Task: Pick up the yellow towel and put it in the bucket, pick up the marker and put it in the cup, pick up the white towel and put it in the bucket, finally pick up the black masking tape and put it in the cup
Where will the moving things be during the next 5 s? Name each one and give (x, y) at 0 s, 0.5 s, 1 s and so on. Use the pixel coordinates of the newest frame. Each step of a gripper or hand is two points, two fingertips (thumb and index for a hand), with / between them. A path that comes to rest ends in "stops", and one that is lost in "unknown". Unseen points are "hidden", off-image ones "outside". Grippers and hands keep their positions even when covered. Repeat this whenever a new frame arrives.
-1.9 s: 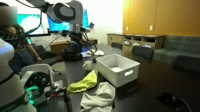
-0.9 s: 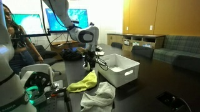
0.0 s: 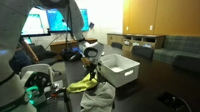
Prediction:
yellow towel: (84, 83) (84, 83) (84, 83) (85, 84) (85, 84) (89, 81) (91, 78) (90, 76) (90, 79) stops
gripper: (90, 80)/(87, 74) (94, 85)/(91, 79) (94, 86)/(92, 81) (93, 85)/(92, 83) (95, 81)/(94, 80) (96, 75)/(95, 74) (96, 71)/(96, 70) (93, 67)/(92, 66) (96, 67)/(91, 65) (93, 74)/(86, 72) (89, 80)/(83, 76)

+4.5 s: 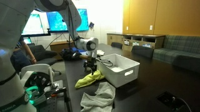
yellow towel: (90, 79) (90, 79) (90, 79) (91, 78) (91, 77) (91, 69) (92, 57) (100, 51) (108, 50) (113, 56) (114, 66)
green and white marker: hidden hidden hidden hidden hidden hidden (96, 84) (90, 85) (85, 86) (82, 87) (79, 87)
human hand on the left: outside outside outside outside outside outside (13, 27)/(16, 29) (27, 26)/(31, 28) (36, 29)/(40, 31) (38, 34)/(41, 36) outside
gripper: (93, 75)/(86, 72) (89, 80)/(83, 76) (89, 84)/(84, 80) (89, 81)/(87, 80) (91, 77)/(90, 77) (91, 64)/(91, 64) (90, 49)/(89, 49) (98, 41)/(97, 41) (109, 43)/(108, 43) (115, 48)/(115, 48) (115, 50)/(114, 50)

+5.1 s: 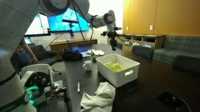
yellow towel: (114, 67) (118, 70) stops
human hand on the right: (37, 61)/(37, 64) (38, 61)/(37, 64) (38, 61)/(37, 64) (37, 61)/(36, 64) (35, 61)/(35, 64) (33, 61)/(33, 64) (33, 61)/(33, 64) (32, 61)/(32, 64) stops
gripper: (115, 51)/(114, 50) (109, 55)/(106, 54) (103, 62)/(98, 61) (96, 71)/(89, 70) (96, 76)/(87, 76) (97, 79)/(87, 80) (93, 79)/(83, 81) (91, 79)/(82, 81) (88, 82)/(79, 83) (88, 83)/(79, 86) (90, 84)/(80, 88)

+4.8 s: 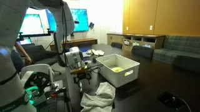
green and white marker: (81, 87) (81, 87) (81, 87) (81, 87) (81, 87) (83, 86) (84, 86) (86, 85) (87, 81) (86, 74) (86, 70)
gripper: (89, 84)/(80, 87) (89, 85)/(80, 88) (89, 85)/(80, 89) (89, 85)/(80, 89) (89, 85)/(80, 89) (88, 87)/(81, 89) (87, 88)/(84, 89) (88, 87)/(86, 88) (89, 83)/(87, 84) (88, 77)/(86, 77) (88, 73)/(86, 74)

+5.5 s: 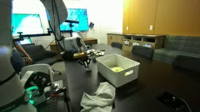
green and white marker: (86, 65) (86, 60) (86, 58) (85, 57) (85, 57) (86, 58) (86, 58) (87, 59) (88, 61) (89, 62) (89, 63)
human hand on the right: (32, 61)/(31, 64) (32, 60)/(32, 63) (33, 59)/(32, 62) (33, 58)/(33, 61) (33, 58)/(33, 60) (33, 57)/(33, 60) (34, 57)/(34, 60) (34, 57)/(34, 60) (34, 57)/(34, 60) (34, 57)/(34, 60) (33, 58)/(33, 61)
gripper: (88, 68)/(86, 68) (88, 61)/(86, 62) (87, 59)/(85, 60) (86, 59)/(84, 59) (86, 58)/(84, 58) (87, 58)/(86, 59) (88, 59)/(86, 59) (89, 60)/(87, 60) (90, 60)/(89, 60) stops

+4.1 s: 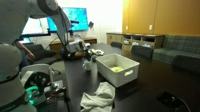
human hand on the right: (34, 57)/(34, 59) (34, 57)/(34, 60) (33, 58)/(33, 61) (33, 59)/(32, 62) (32, 59)/(31, 63) stops
gripper: (90, 61)/(89, 61) (90, 62)/(88, 62) (91, 61)/(87, 61) (91, 58)/(85, 60) (95, 64)/(88, 65) (97, 72)/(91, 72) (98, 80)/(92, 77) (97, 86)/(91, 81) (98, 89)/(93, 83) (101, 91)/(95, 84) (101, 91)/(97, 86)

